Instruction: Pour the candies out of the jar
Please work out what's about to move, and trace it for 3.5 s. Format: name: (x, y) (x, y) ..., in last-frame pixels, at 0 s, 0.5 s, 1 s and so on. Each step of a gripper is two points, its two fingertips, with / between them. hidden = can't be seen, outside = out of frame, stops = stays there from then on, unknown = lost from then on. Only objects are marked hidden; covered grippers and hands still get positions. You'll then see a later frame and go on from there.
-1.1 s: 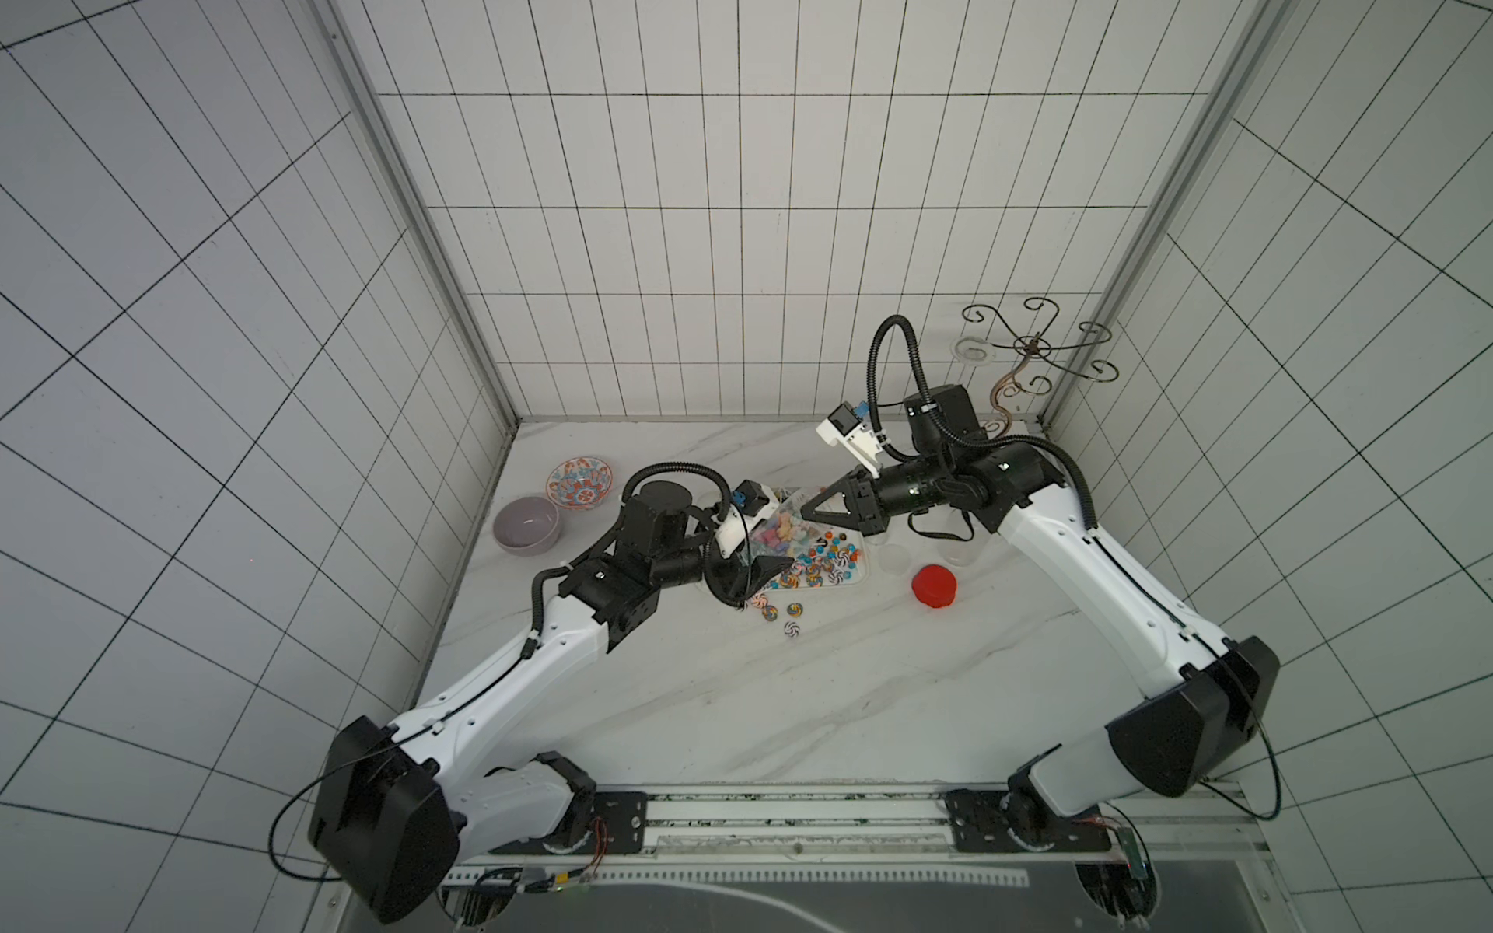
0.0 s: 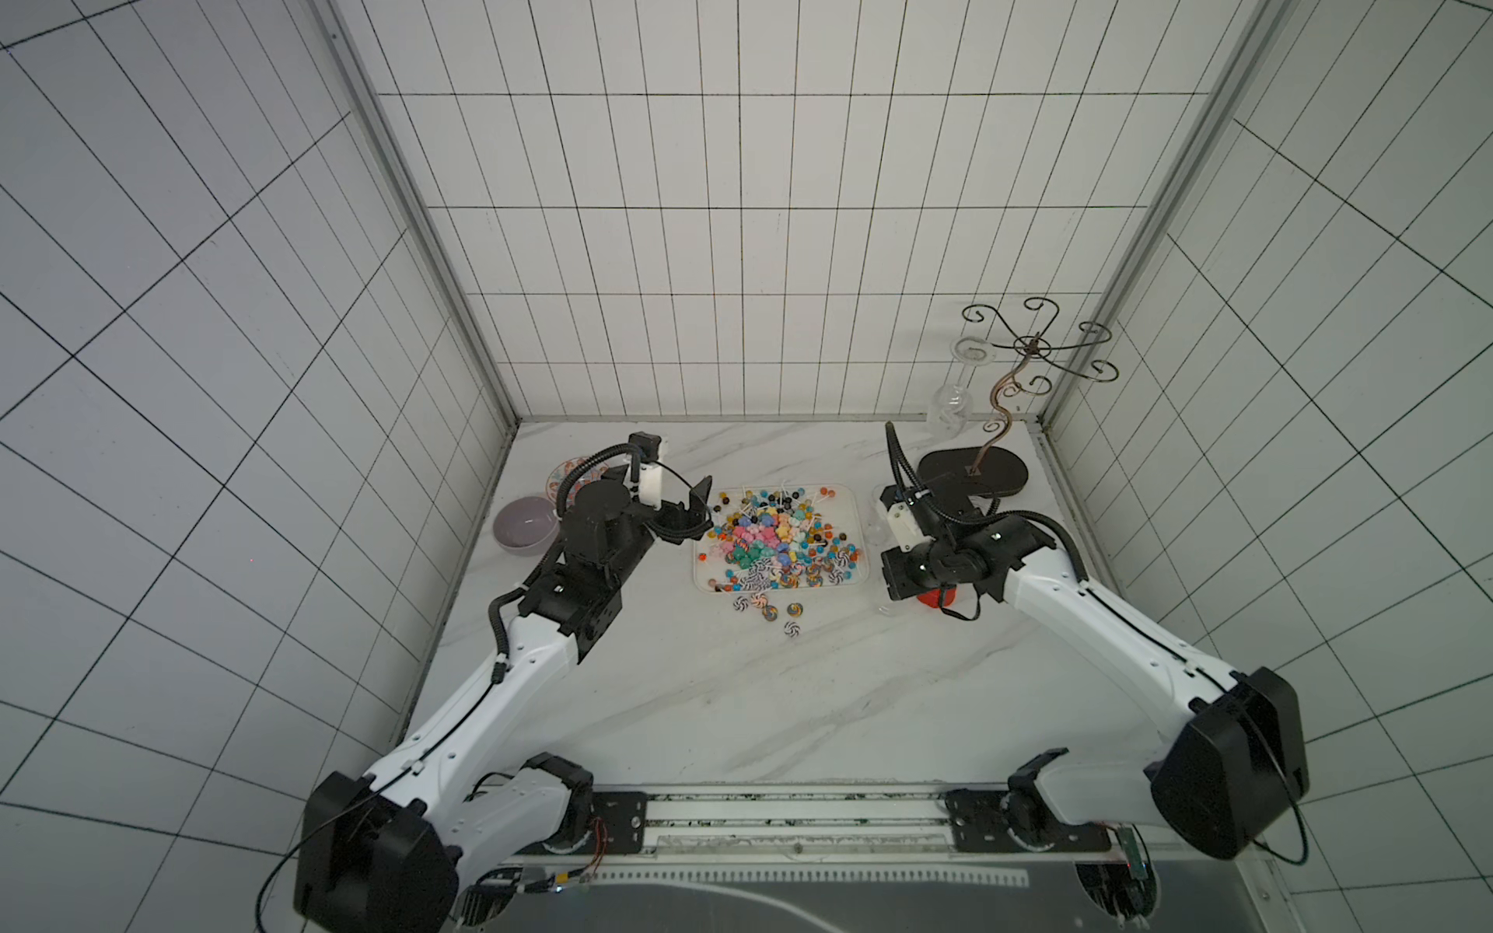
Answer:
robot's left gripper: (649, 464)/(708, 480) (621, 473)/(684, 482) (573, 488)/(638, 487) (549, 528)/(607, 519) (584, 533)/(638, 532) stops
robot's right gripper: (885, 575)/(887, 575) (879, 581)/(884, 580) (864, 584)/(895, 576) (902, 502)/(965, 498) (942, 503)/(1009, 508) (969, 519)/(1031, 528) (972, 520)/(1032, 529) (961, 523)/(1018, 526)

